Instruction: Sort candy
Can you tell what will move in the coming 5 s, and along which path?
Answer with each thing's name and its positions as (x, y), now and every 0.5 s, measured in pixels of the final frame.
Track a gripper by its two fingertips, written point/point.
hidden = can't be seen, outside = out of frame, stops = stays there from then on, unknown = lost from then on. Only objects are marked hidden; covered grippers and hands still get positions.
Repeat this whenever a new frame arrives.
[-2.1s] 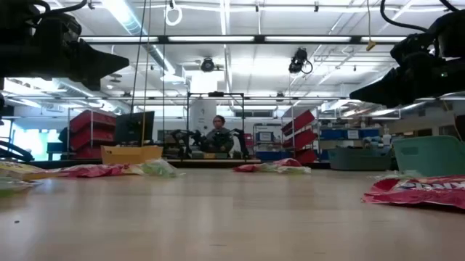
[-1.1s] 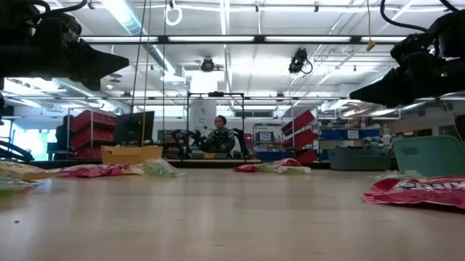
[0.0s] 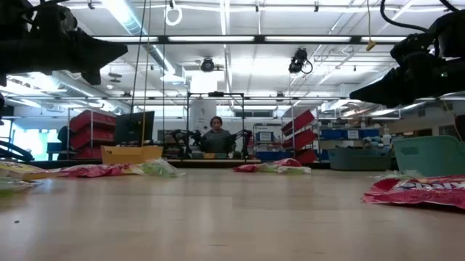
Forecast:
red Skittles packet: (82, 171) (82, 171) (82, 171) (80, 171) (68, 167) (66, 154) (67, 152) (68, 169) (69, 169) (97, 157) (153, 128)
red Skittles packet: (106, 170) (106, 170) (106, 170) (106, 170) (100, 169) (97, 159) (100, 157) (107, 169) (111, 171) (114, 170) (116, 170)
robot's left gripper: (127, 49)/(127, 49) (131, 53)/(131, 53) (134, 115)/(134, 114) (115, 164)/(115, 162) (103, 174)/(103, 173) (120, 140)/(120, 140) (104, 151)/(102, 149) (80, 164)/(76, 163) (76, 178)/(73, 178) (110, 149)/(110, 149) (156, 121)/(156, 121)

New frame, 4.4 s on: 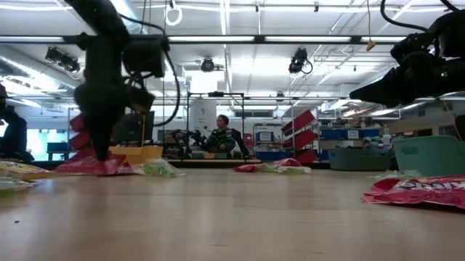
red Skittles packet: (86, 162) (142, 133) (153, 124) (148, 137) hidden hidden hidden hidden hidden hidden hidden
robot's left gripper: (104, 158)/(104, 158) (152, 124)/(152, 124) (152, 117)/(152, 117) (143, 133)/(143, 133) (137, 142)/(138, 142) (138, 136)/(140, 136) (149, 123)/(149, 123) (119, 152)/(119, 152) (104, 170)/(106, 172) (120, 149)/(120, 150) (121, 153)/(119, 154)

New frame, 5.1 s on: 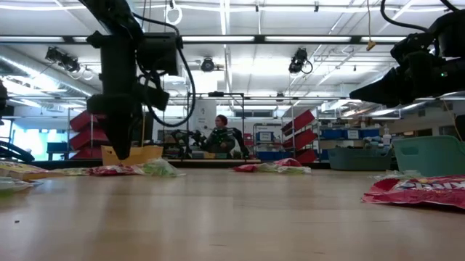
red Skittles packet: (113, 170) (112, 169) (123, 145) (128, 136) hidden hidden hidden hidden hidden hidden hidden
robot's left gripper: (126, 158)/(123, 160) (122, 171)/(119, 173) (130, 140)/(130, 140) (137, 133)/(137, 133) (133, 149)/(133, 149) (128, 155)/(130, 156) (148, 140)/(151, 142) (183, 118)/(183, 118) (177, 91)/(177, 91) (173, 83)/(173, 83) (173, 84)/(173, 84)
robot's right gripper: (351, 95)/(351, 96) (351, 95)/(351, 96) (351, 95)/(351, 96) (351, 95)/(351, 96) (351, 95)/(351, 95) (351, 95)/(351, 96) (351, 95)/(351, 96) (351, 95)/(351, 96) (347, 66)/(347, 67) (311, 73)/(312, 75) (259, 114)/(264, 116)

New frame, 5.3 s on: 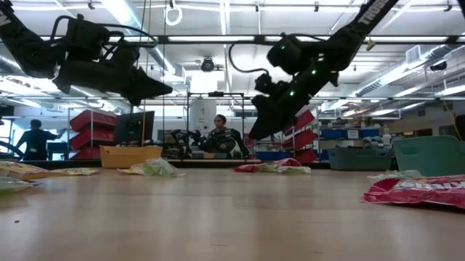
red Skittles packet: (248, 168) (247, 168) (239, 167) (232, 169) (231, 169) (225, 163) (207, 140) (206, 135) (206, 135) (204, 133) (195, 134)
robot's left gripper: (172, 90)/(172, 90) (171, 96)/(171, 96) (172, 100)/(172, 100) (178, 104)/(176, 104) (178, 106)/(176, 106) (178, 107)/(176, 108) (180, 103)/(176, 105) (191, 123)/(189, 126) (193, 123)/(191, 126) (189, 130)/(187, 132) (178, 134)/(178, 134)
robot's right gripper: (248, 140)/(255, 140) (240, 169)/(247, 168) (239, 162)/(239, 162) (222, 129)/(223, 129) (235, 171)/(240, 169) (232, 162)/(233, 162) (217, 122)/(217, 122) (215, 119)/(215, 119) (212, 116)/(212, 116) (210, 114)/(210, 114) (213, 106)/(215, 107)

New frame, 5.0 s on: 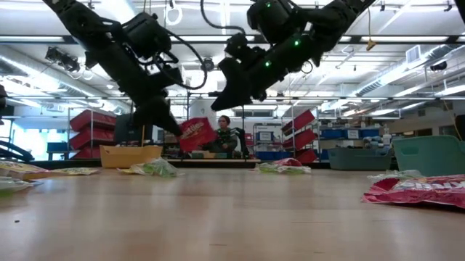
red Skittles packet: (195, 134) (140, 132) (133, 145) (132, 153) hidden hidden hidden hidden hidden hidden hidden
red Skittles packet: (288, 164) (288, 164) (288, 164) (288, 164) (288, 164) (288, 164) (288, 164) (288, 164) (288, 164) (288, 164) (269, 148)
robot's left gripper: (178, 134)/(178, 134) (131, 131)/(131, 131) (123, 141)/(126, 144) (129, 141)/(135, 145) (133, 137)/(138, 141) (134, 152)/(135, 152) (139, 150)/(139, 150) (138, 151)/(138, 151) (168, 113)/(168, 113) (179, 106)/(179, 106) (186, 98)/(186, 98)
robot's right gripper: (213, 106)/(215, 107) (220, 90)/(225, 91) (221, 93)/(227, 93) (228, 102)/(234, 103) (229, 105)/(235, 105) (230, 107)/(231, 107) (231, 107)/(231, 107) (237, 112)/(238, 112) (274, 143)/(278, 141) (289, 160)/(292, 159) (282, 156)/(282, 156)

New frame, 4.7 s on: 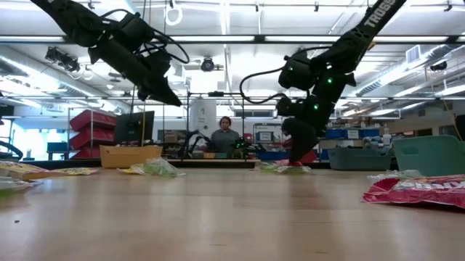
red Skittles packet: (288, 165) (255, 138) (230, 115) (221, 103) (215, 108) (180, 122) (146, 137) (134, 144) (128, 147) (131, 152) (132, 154)
robot's left gripper: (181, 105)/(181, 105) (192, 93)/(192, 93) (203, 79)/(200, 81) (211, 89)/(208, 95) (208, 94)/(208, 94) (177, 114)/(177, 114) (122, 132)/(122, 132) (127, 139)/(127, 139) (126, 136)/(131, 138) (132, 145)/(132, 145) (133, 153)/(133, 153)
robot's right gripper: (291, 163)/(293, 162) (262, 140)/(262, 140) (230, 102)/(230, 102) (224, 94)/(224, 94) (223, 92)/(223, 92) (245, 94)/(250, 94) (247, 96)/(252, 96) (247, 97)/(252, 96) (247, 96)/(252, 96) (248, 97)/(249, 97) (249, 97)/(249, 97)

